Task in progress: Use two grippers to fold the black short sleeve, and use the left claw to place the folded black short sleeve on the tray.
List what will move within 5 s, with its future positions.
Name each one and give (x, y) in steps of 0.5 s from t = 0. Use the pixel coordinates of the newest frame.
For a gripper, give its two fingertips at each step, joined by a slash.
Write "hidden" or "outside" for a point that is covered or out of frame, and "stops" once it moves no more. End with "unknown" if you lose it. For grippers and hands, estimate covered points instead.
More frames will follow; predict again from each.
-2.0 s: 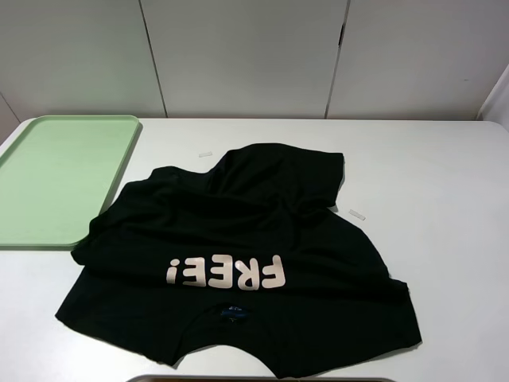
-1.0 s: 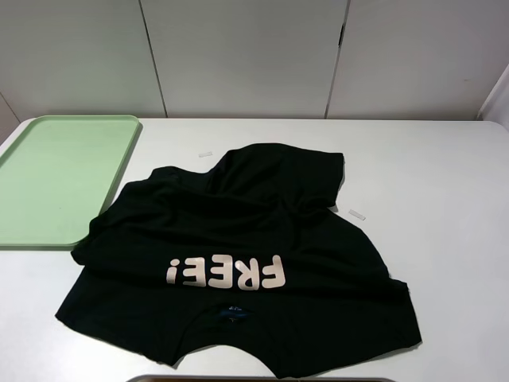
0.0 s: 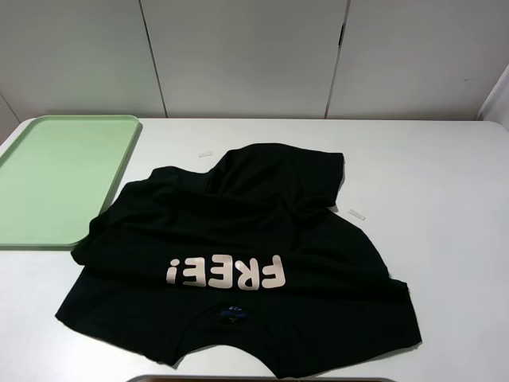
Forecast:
left gripper: outside outside outside outside outside outside outside outside (80, 299)/(82, 289) (95, 296)/(97, 286) (103, 295)/(107, 286)
right gripper: outside outside outside outside outside outside outside outside (410, 249)/(405, 242) (401, 251)/(396, 244) (392, 271)/(385, 259)

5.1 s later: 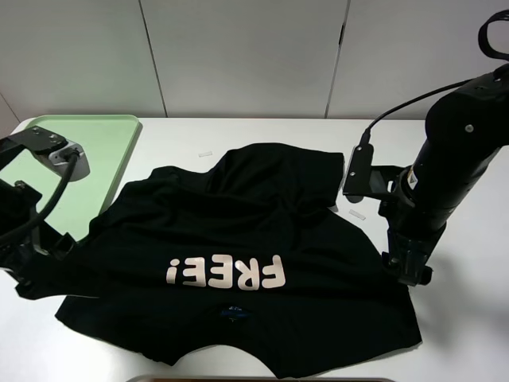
left gripper: (103, 295)/(107, 286) (103, 296)/(107, 287) (104, 298)/(108, 288) (106, 291)/(111, 280) (110, 274)/(114, 264) (120, 246)/(124, 237) (129, 283)/(134, 276) (115, 280)/(122, 275) (97, 270)/(105, 263) (89, 274)/(105, 258) (87, 279)/(109, 255)
right gripper: (391, 275)/(383, 262) (382, 289)/(374, 268) (380, 295)/(372, 271) (380, 291)/(374, 272) (380, 281)/(377, 272) (380, 276)/(378, 271) (380, 276)/(378, 271) stops

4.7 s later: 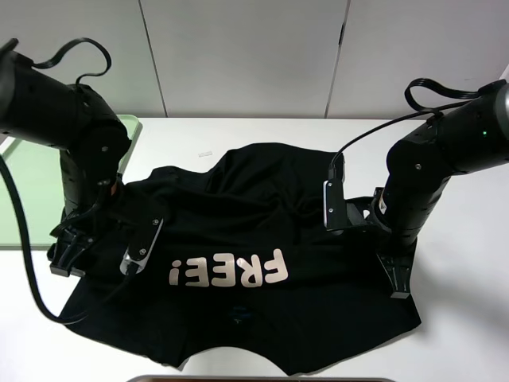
black short-sleeve shirt: (243, 262) (243, 262) (243, 262) (243, 262) (243, 262) (250, 195) (254, 129) (265, 120) (252, 164) (249, 179) (255, 203)
left gripper: (89, 275)/(109, 253) (86, 282)/(110, 257) (91, 277)/(109, 259) (97, 273)/(108, 261) (102, 268)/(107, 263) (88, 180)/(94, 176) outside outside (118, 103)/(123, 99) (125, 115)/(130, 111) (128, 184)/(134, 179)
right gripper: (377, 274)/(375, 268) (377, 274)/(375, 268) (376, 273)/(374, 268) (376, 273)/(374, 267) (375, 272)/(373, 267) (415, 174)/(412, 168) outside outside (394, 66)/(391, 61) (386, 91)/(383, 86) (384, 134)/(380, 129)

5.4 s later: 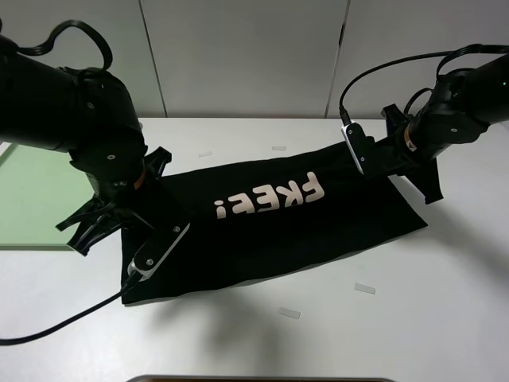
left gripper: (131, 241)/(137, 236) (126, 264)/(133, 257) (109, 256)/(134, 231) (87, 185)/(106, 158) outside outside outside outside outside outside outside
right gripper: (383, 169)/(379, 164) (389, 200)/(385, 194) (403, 201)/(389, 179) (414, 149)/(401, 132) (419, 94)/(415, 90) (426, 59)/(421, 52) (429, 32)/(424, 21) (414, 45)/(409, 29) (403, 55)/(401, 38) (398, 66)/(398, 47) (394, 91)/(392, 73)

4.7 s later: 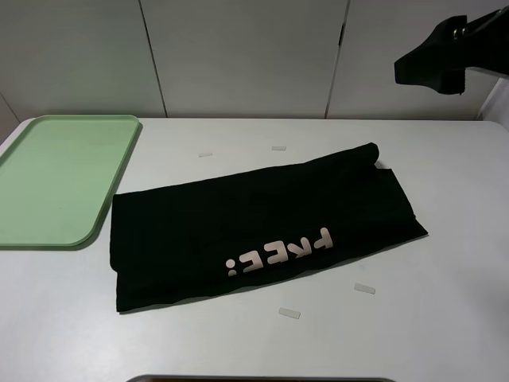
black short-sleeve shirt: (262, 228) (262, 228) (262, 228) (262, 228) (262, 228) (262, 228) (262, 228) (261, 228) (279, 224) (290, 222) (277, 224)
right gripper: (396, 82)/(394, 64) (392, 99)/(390, 81) (382, 120)/(379, 103) (381, 136)/(395, 126) (379, 153)/(410, 150) (379, 169)/(420, 174) (377, 165)/(407, 188) (379, 173)/(397, 191) (399, 171)/(408, 179) (396, 163)/(403, 168) (357, 163)/(364, 166)

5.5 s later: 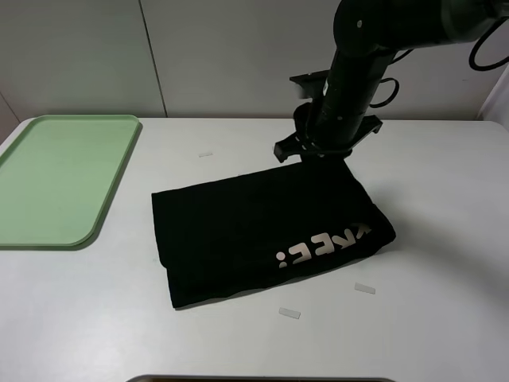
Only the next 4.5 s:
right gripper: (320, 162)/(326, 164) (314, 156)/(321, 158) (309, 149)/(315, 152) (303, 143)/(310, 147) (257, 165)/(264, 170) (271, 157)/(278, 164) (300, 130)/(309, 142) (372, 66)/(380, 88) (487, 10)/(489, 27) outside

